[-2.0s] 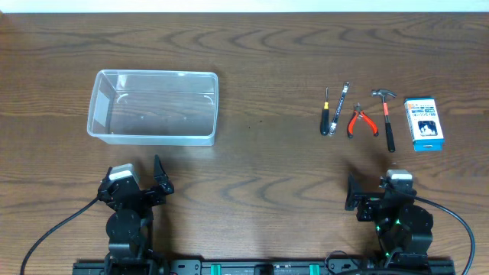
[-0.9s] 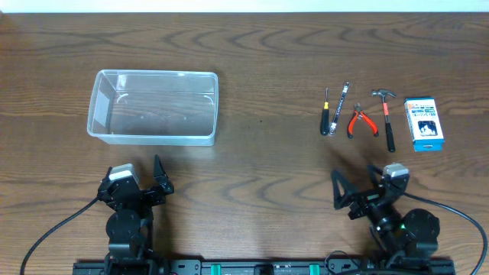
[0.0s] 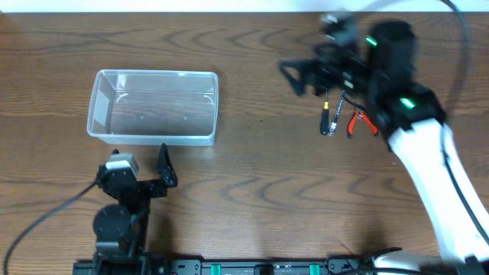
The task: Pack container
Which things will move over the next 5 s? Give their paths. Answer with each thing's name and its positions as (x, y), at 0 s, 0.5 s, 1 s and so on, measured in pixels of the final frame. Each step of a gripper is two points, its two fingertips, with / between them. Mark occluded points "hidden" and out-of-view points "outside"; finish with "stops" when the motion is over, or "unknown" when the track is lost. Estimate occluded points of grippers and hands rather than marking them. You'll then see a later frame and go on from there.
clear plastic container: (154, 108) (154, 108) (154, 108) (154, 108) (180, 104) (214, 99) (247, 95) (258, 93) (268, 91) stops
left gripper: (115, 150)/(164, 144) (89, 116)/(149, 116) (90, 142)/(160, 141) (94, 149)/(164, 147) stops
right gripper: (281, 65)/(312, 61) (217, 70)/(244, 76) (204, 103)/(233, 101) (203, 115)/(223, 110) (228, 112)/(246, 108) (260, 106)/(278, 103) (292, 100)/(309, 99) (308, 85)/(326, 83) (379, 55)/(414, 56) (398, 72)/(432, 74) (376, 76)/(401, 78)

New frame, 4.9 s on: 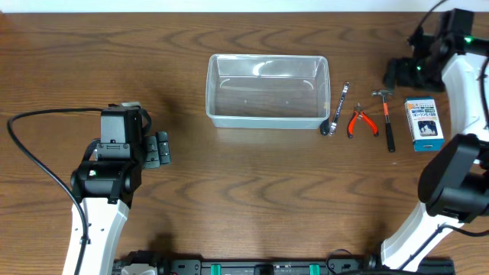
clear plastic container: (268, 91) (268, 91) (261, 92) (253, 93) (248, 93) stops
blue and white box: (424, 124) (424, 124) (424, 124) (424, 124) (424, 124) (424, 124) (423, 123) (419, 122) (388, 96) (299, 56) (291, 81)
right gripper: (387, 78)/(416, 79) (332, 70)/(342, 72) (320, 73)/(328, 75) (364, 77)/(379, 78) (403, 85)/(428, 87) (421, 103)/(458, 105) (408, 110)/(445, 111) (407, 109)/(437, 112) (378, 86)/(405, 88) (284, 57)/(317, 55) (274, 77)/(307, 75)

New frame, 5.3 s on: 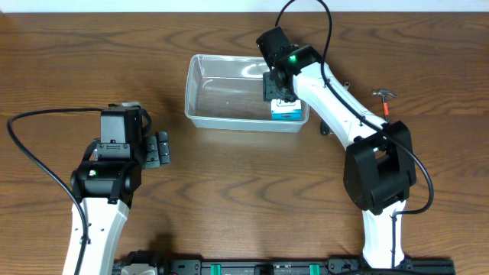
small claw hammer: (387, 119) (387, 119) (387, 119) (387, 119) (387, 119) (386, 119) (381, 103) (360, 72) (298, 79) (237, 86) (236, 87)
right gripper: (268, 89)/(302, 88) (271, 66)/(307, 67) (368, 57)/(398, 60) (389, 87)/(409, 90) (382, 98)/(396, 100) (380, 99)/(392, 100) (375, 82)/(385, 83) (352, 53)/(361, 54) (289, 67)/(293, 72) (225, 81)/(225, 90) (262, 63)/(274, 74)

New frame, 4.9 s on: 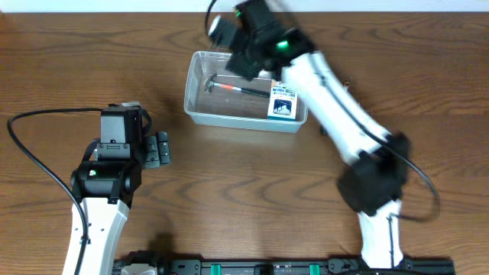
red-handled pliers: hidden (362, 121) (362, 121) (363, 120) (363, 120) (362, 51) (268, 55) (234, 81) (222, 99) (220, 103) (220, 103)
right gripper: (236, 63)/(245, 77) (367, 61)/(387, 60) (362, 108)/(374, 115) (362, 109)/(371, 117) (363, 110)/(371, 118) (368, 47)/(375, 60) (274, 52)/(280, 65) (238, 74)/(242, 86) (224, 88)/(228, 102) (337, 50)/(353, 53) (355, 90)/(368, 93)

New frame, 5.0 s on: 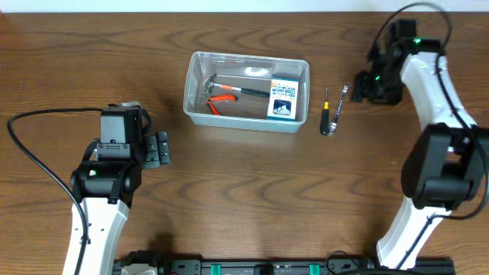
silver wrench: (339, 109) (339, 109) (339, 109) (339, 109) (340, 110) (341, 110) (298, 73) (239, 91) (237, 105) stops
right gripper: (355, 90)/(368, 93) (338, 92)/(350, 95) (329, 95)/(345, 99) (330, 107)/(344, 110) (335, 108)/(344, 110) (336, 107)/(345, 109) (300, 72)/(306, 77) (247, 89)/(249, 99) (251, 90)/(254, 99) (294, 55)/(305, 68) (333, 83)/(348, 86)

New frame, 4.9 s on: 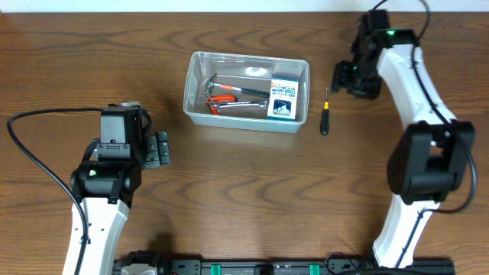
black and yellow screwdriver: (325, 113) (324, 112) (322, 112) (313, 84) (241, 75) (233, 93) (223, 102) stops
right gripper: (335, 81)/(350, 84) (327, 90)/(340, 93) (319, 100)/(329, 101) (310, 76)/(318, 79) (246, 74)/(246, 84) (240, 86)/(241, 96) (238, 81)/(241, 94) (284, 40)/(299, 60) (292, 64)/(308, 83) (349, 83)/(371, 103) (356, 187)/(394, 183)

